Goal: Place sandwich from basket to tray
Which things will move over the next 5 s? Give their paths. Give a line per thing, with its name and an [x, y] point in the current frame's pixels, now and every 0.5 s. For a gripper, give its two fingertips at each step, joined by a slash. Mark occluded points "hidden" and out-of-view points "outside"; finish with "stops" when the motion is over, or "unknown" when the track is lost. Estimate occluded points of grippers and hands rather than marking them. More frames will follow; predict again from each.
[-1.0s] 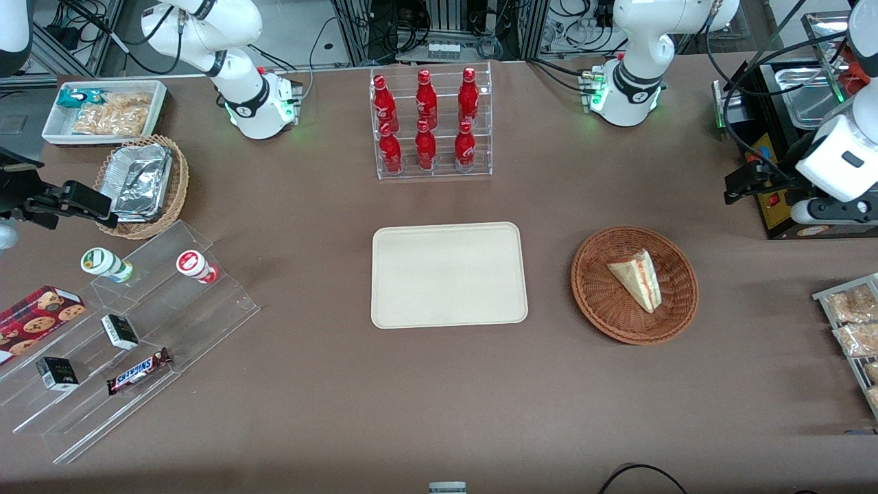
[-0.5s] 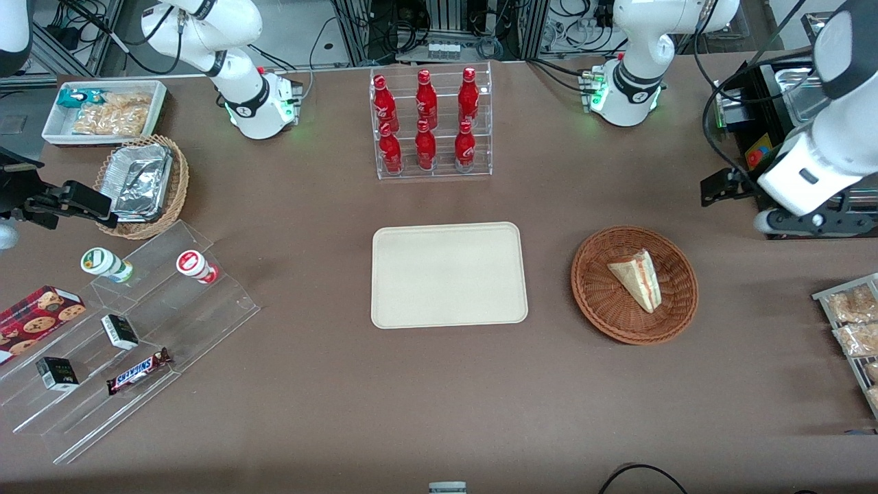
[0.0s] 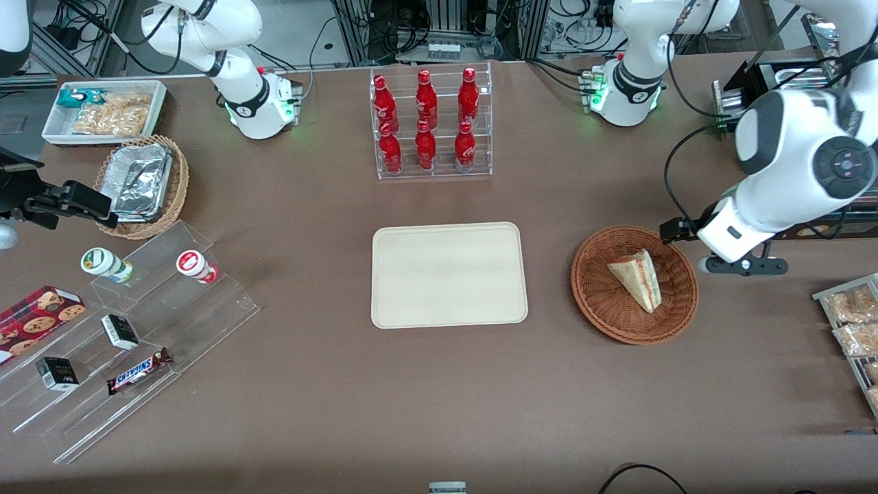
wrapped triangular sandwich: [637, 279] [637, 279] [637, 279] [637, 280] [638, 285] [589, 284] [524, 281] [459, 277] [446, 276] stops
gripper: [666, 240]/[711, 241] [641, 261]/[677, 251] [631, 273]/[659, 252] [628, 277]/[646, 259] [638, 274]/[646, 270] [574, 274]/[580, 274] [501, 264]/[507, 263] [454, 262]/[460, 261] [437, 264]/[453, 260] [432, 266]/[470, 256] [502, 277]/[543, 261]

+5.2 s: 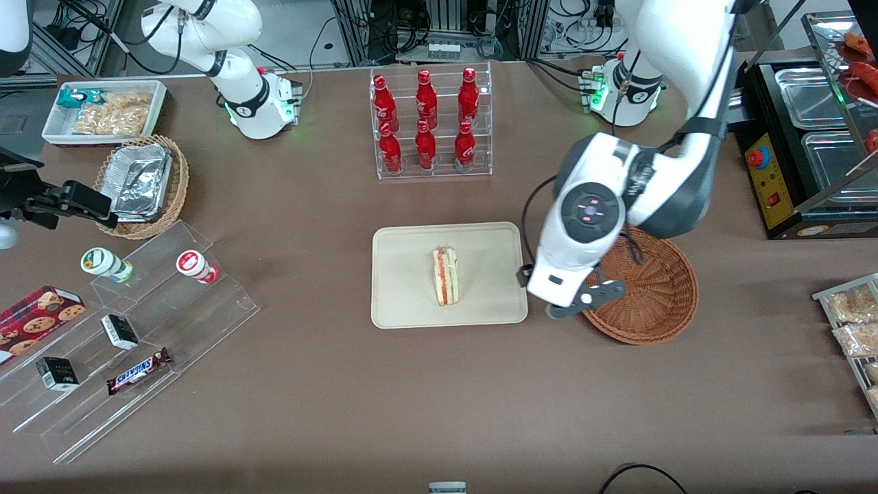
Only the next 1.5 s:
gripper: [536, 281]/[578, 266] [623, 264]/[669, 253] [689, 219]/[741, 216] [715, 190]/[771, 189]

